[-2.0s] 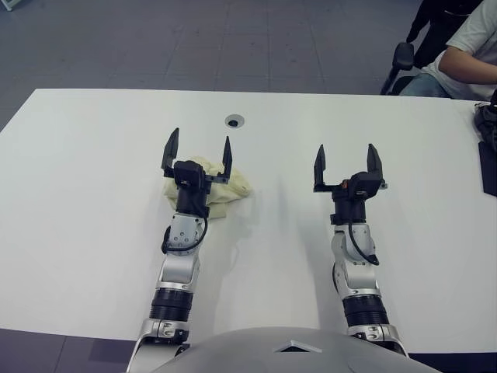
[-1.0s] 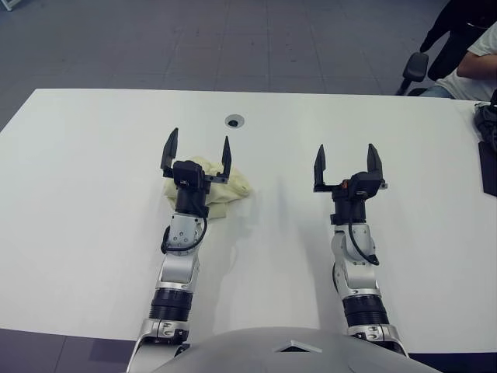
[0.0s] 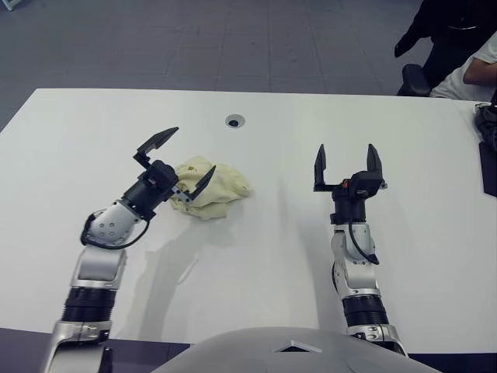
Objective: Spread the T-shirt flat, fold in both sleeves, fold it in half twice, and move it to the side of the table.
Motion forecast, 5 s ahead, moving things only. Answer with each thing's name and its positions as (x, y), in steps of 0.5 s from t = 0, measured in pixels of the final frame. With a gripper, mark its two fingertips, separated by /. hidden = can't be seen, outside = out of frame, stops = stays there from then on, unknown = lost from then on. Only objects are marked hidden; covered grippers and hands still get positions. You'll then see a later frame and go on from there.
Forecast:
pale yellow T-shirt: (207, 187) (211, 200) (216, 213) (219, 228) (220, 232) (220, 228) (219, 224) stops
left gripper: (179, 127)/(215, 166) (186, 153)/(211, 184) (194, 178)/(207, 203) (203, 191)/(211, 220) (199, 202)/(207, 241) (200, 215)/(203, 239) (195, 203)/(198, 214) (197, 209)/(200, 219) (202, 222)/(204, 232) (207, 234)/(209, 245) (214, 236)/(211, 249)
right gripper: (322, 144)/(370, 144) (320, 143)/(369, 144) (319, 143)/(367, 144) (318, 144)/(365, 144) (318, 144)/(365, 145) (318, 144)/(366, 145) (292, 151)/(342, 138) (278, 172)/(314, 166) (269, 197)/(287, 203) (259, 221)/(261, 240) (255, 232)/(258, 242)

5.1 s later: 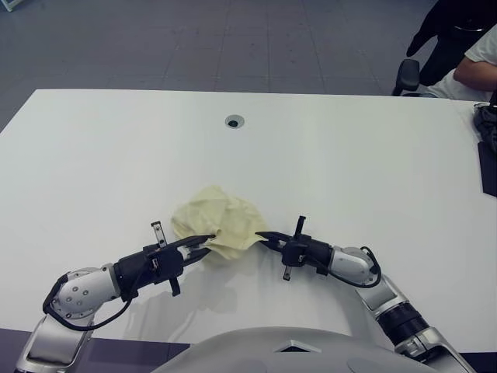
pale yellow T-shirt: (218, 223) (223, 227) (228, 232) (229, 234) (230, 234) (231, 230) (259, 132) (284, 86) (277, 186) (273, 216) (270, 247)
left gripper: (215, 235)/(211, 249) (214, 210)/(225, 248) (214, 189)/(222, 242) (220, 197)/(220, 242) (216, 226)/(215, 250) (221, 225)/(222, 234) (231, 155)/(237, 162) outside (232, 206)/(231, 218) (231, 205)/(231, 235) (229, 205)/(231, 252)
right gripper: (255, 233)/(259, 241) (263, 228)/(272, 239) (270, 236)/(281, 248) (267, 240)/(279, 252) (266, 239)/(278, 251) (272, 227)/(282, 239) (310, 166)/(309, 173) outside (326, 189)/(330, 203) (319, 173)/(315, 201) (313, 156)/(300, 199)

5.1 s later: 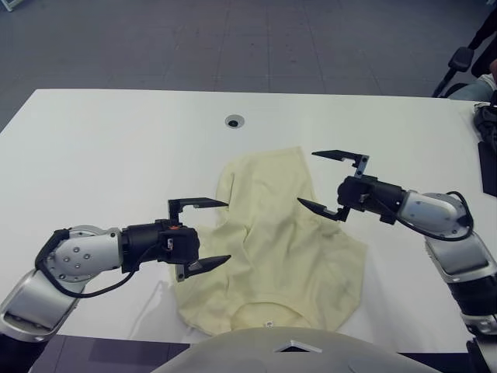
pale yellow T-shirt: (269, 253) (272, 252) (284, 253) (284, 265) (274, 250) (274, 250) (271, 246) (258, 229) stops
left gripper: (229, 204)/(231, 256) (221, 208)/(215, 246) (219, 216)/(215, 257) (231, 229)/(228, 277) (236, 132)/(248, 175) (249, 130)/(256, 170) (227, 123)/(236, 168) (182, 112)/(206, 149) (156, 98)/(193, 127) (148, 187)/(180, 188) (144, 241)/(167, 228)
right gripper: (311, 153)/(297, 198) (299, 136)/(297, 172) (341, 145)/(336, 183) (339, 161)/(332, 200) (335, 140)/(324, 177) (348, 130)/(332, 166) (362, 102)/(335, 140) (337, 128)/(317, 165) (324, 132)/(301, 169) (366, 116)/(323, 146) (391, 107)/(335, 133)

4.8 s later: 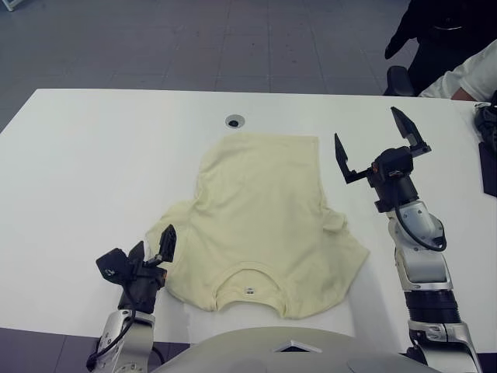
pale yellow T-shirt: (258, 229) (258, 229) (258, 229) (262, 229) (268, 228) stops
left gripper: (143, 241)/(172, 225) (147, 240)/(160, 233) (148, 235)/(151, 233) (180, 230)/(183, 230) (234, 243)/(239, 249) (246, 249)/(258, 264) (156, 161)/(195, 173) (98, 152)/(153, 155) (108, 156)/(163, 162) (110, 160)/(164, 165) (114, 163)/(166, 167)
right gripper: (391, 106)/(335, 133) (391, 108)/(335, 134) (389, 110)/(334, 137) (383, 114)/(330, 140) (383, 120)/(332, 145) (392, 129)/(342, 150) (374, 201)/(351, 224) (363, 237)/(351, 256) (367, 254)/(361, 260) (364, 251)/(362, 254) (365, 244)/(360, 254)

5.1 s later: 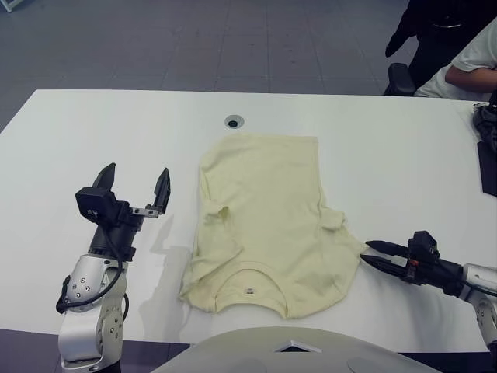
pale yellow T-shirt: (268, 228) (266, 228) (263, 228) (260, 228) (259, 228) (259, 228) (259, 229) (260, 230) (261, 233) (265, 245) (271, 256)
left gripper: (115, 163)/(167, 167) (120, 167)/(172, 171) (126, 170)/(176, 176) (131, 173)/(180, 179) (143, 181)/(183, 199) (167, 207)/(185, 243) (195, 246)/(191, 276) (200, 263)/(197, 278) (201, 274)/(199, 279) (197, 285)/(194, 293) (190, 289)/(187, 301)
right gripper: (365, 242)/(360, 255) (351, 242)/(346, 251) (338, 242)/(332, 248) (310, 246)/(306, 251) (316, 226)/(310, 241) (342, 212)/(332, 240) (329, 247)/(331, 278) (323, 271)/(331, 287) (325, 277)/(333, 285) (334, 268)/(348, 279) (353, 242)/(370, 257)

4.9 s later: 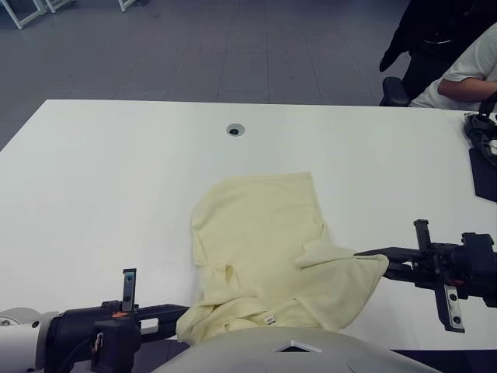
pale yellow T-shirt: (272, 264) (268, 222) (257, 212) (259, 207) (264, 207) (292, 219) (291, 224) (272, 226) (261, 227) stops
left gripper: (191, 308)/(188, 320) (185, 214)/(186, 224) (190, 173)/(192, 178) (189, 156)/(200, 160) (158, 130)/(186, 135) (158, 118)/(198, 136) (164, 118)/(207, 146) (174, 127)/(214, 162) (197, 189)/(217, 233) (208, 262)/(206, 307) (228, 272)/(224, 295)
right gripper: (354, 254)/(373, 269) (349, 193)/(360, 207) (313, 162)/(315, 171) (323, 148)/(315, 156) (318, 149)/(303, 170) (341, 178)/(336, 214) (339, 183)/(332, 227) (319, 172)/(304, 219) (311, 200)/(301, 249) (305, 246)/(313, 289) (305, 261)/(314, 285)

